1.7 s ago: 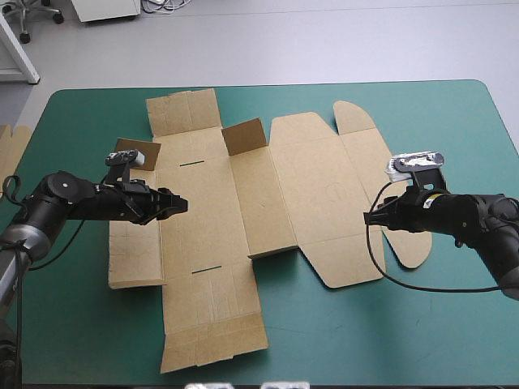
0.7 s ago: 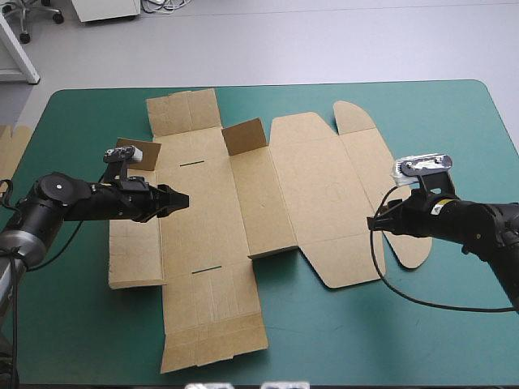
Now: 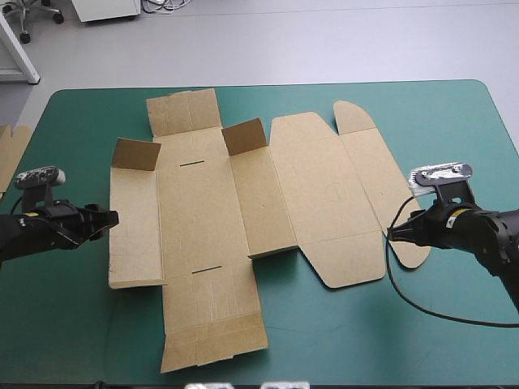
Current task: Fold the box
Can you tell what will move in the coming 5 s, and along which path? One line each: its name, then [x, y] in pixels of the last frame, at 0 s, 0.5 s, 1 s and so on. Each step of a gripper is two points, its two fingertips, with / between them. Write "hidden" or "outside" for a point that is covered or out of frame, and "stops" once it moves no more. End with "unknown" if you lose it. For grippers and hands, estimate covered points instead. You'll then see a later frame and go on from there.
brown cardboard box: [258, 217] [258, 217] [258, 217] [258, 217] [258, 217] [259, 216] [260, 210] [261, 222] [265, 230] [257, 236] [247, 248]
left gripper: [118, 215]/[118, 221] [116, 227]/[112, 234] [118, 237]/[110, 245] [134, 237]/[121, 247] [150, 237]/[136, 244] [149, 236]/[141, 240] [146, 213]/[140, 216] [153, 189]/[148, 191] [167, 170]/[163, 169] [181, 159]/[178, 155] [206, 159]/[206, 153]
right gripper: [388, 231]/[388, 237] [382, 231]/[383, 238] [378, 232]/[379, 238] [378, 232]/[379, 238] [378, 232]/[379, 238] [378, 232]/[379, 238] [381, 226]/[382, 233] [383, 223]/[384, 230] [383, 224]/[384, 231] [383, 225]/[384, 233] [383, 205]/[384, 213]

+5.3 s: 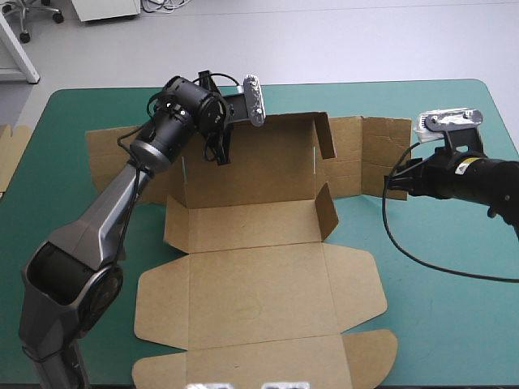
brown cardboard box: [254, 247] [265, 258] [266, 259] [272, 261] [267, 264] [264, 265] [263, 266] [263, 266] [263, 266] [263, 265] [262, 262]
left gripper: [225, 154]/[225, 148] [227, 174]/[226, 167] [230, 180]/[229, 173] [234, 181]/[234, 174] [236, 182]/[235, 176] [237, 184]/[237, 178] stops
right gripper: [384, 178]/[385, 186] [391, 125]/[392, 132] [381, 83]/[382, 91] [364, 110]/[366, 116] [363, 144]/[365, 149] [358, 176]/[359, 181] [352, 195]/[353, 201] [346, 199]/[348, 205] [337, 202]/[339, 207] [326, 200]/[328, 206] [322, 200]/[324, 206]

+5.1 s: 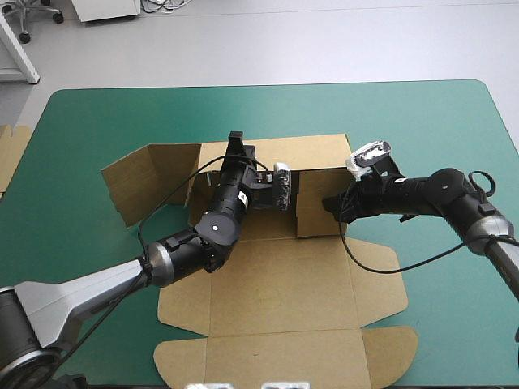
right gripper: [322, 201]/[324, 207] [322, 190]/[324, 196] [322, 192]/[324, 198] [322, 194]/[324, 200] [330, 208]/[332, 214] [344, 232]/[346, 237] [348, 219]/[350, 225] [384, 202]/[385, 208] [407, 173]/[406, 179] [379, 186]/[379, 191] [357, 203]/[357, 209]

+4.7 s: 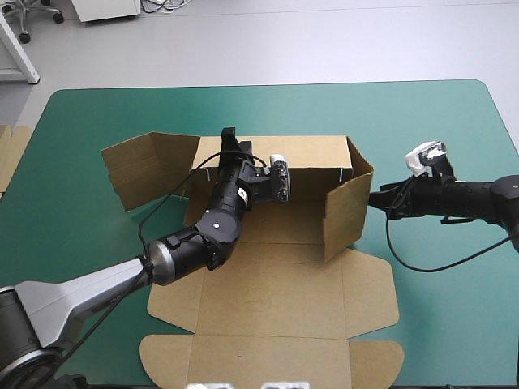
brown cardboard box: [255, 261] [256, 259] [256, 257] [256, 256] [257, 254] [250, 247] [248, 244] [261, 251] stops
left gripper: [237, 179]/[236, 173] [237, 179]/[236, 173] [235, 178]/[235, 172] [234, 178]/[233, 171] [236, 177]/[235, 171] [235, 172]/[235, 165] [235, 169]/[234, 162] [234, 173]/[232, 166] stops
right gripper: [367, 196]/[367, 202] [346, 210]/[347, 215] [332, 209]/[334, 215] [324, 200]/[325, 206] [320, 191]/[321, 196] [326, 180]/[327, 186] [334, 175]/[336, 181] [352, 190]/[354, 196] [390, 174]/[390, 180] [396, 152]/[396, 158] [380, 139]/[380, 145]

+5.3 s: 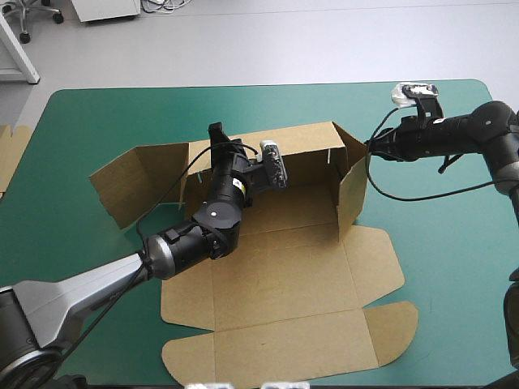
brown cardboard box: [262, 252] [262, 253] [262, 253] [261, 251] [263, 250] [265, 249] [267, 247] [268, 251] [272, 252] [277, 253] [280, 255]
left gripper: [232, 175]/[230, 169] [234, 175]/[232, 169] [234, 175]/[232, 168] [234, 174]/[232, 167] [235, 175]/[233, 169] [234, 175]/[233, 168] [234, 174]/[233, 167] [235, 174]/[233, 167] [243, 180]/[236, 163] [260, 191]/[244, 159] [269, 194]/[255, 157]
right gripper: [365, 143]/[366, 149] [357, 167]/[359, 172] [336, 177]/[339, 183] [328, 166]/[330, 171] [319, 161]/[321, 167] [319, 159]/[321, 165] [317, 156]/[319, 162] [323, 153]/[327, 163] stops

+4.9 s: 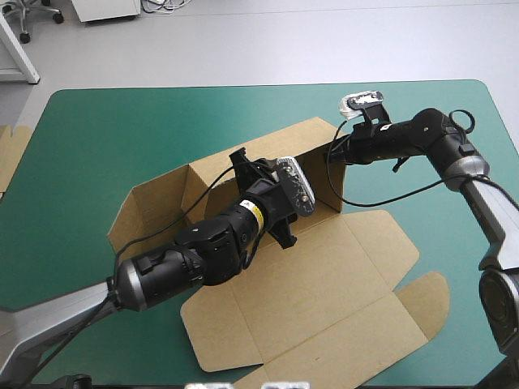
brown cardboard box: [282, 255] [274, 255] [284, 257] [294, 255] [298, 247] [295, 237] [293, 230] [293, 231] [293, 232] [296, 233] [311, 231]
left gripper: [272, 199]/[253, 165] [263, 180]/[259, 138] [143, 149]/[142, 136] [68, 132]/[68, 138] [72, 137]/[72, 143] [75, 136]/[76, 142] [77, 135]/[78, 141] [78, 136]/[79, 142] [82, 139]/[83, 145] [85, 141]/[86, 147] [87, 139]/[88, 145]
right gripper: [324, 154]/[328, 162] [323, 152]/[328, 160] [329, 148]/[335, 155] [331, 140]/[340, 150] [327, 131]/[339, 146] [332, 134]/[337, 146] [335, 145]/[338, 152] [322, 153]/[328, 159] [318, 154]/[330, 160] [317, 153]/[335, 160] [326, 143]/[345, 152]

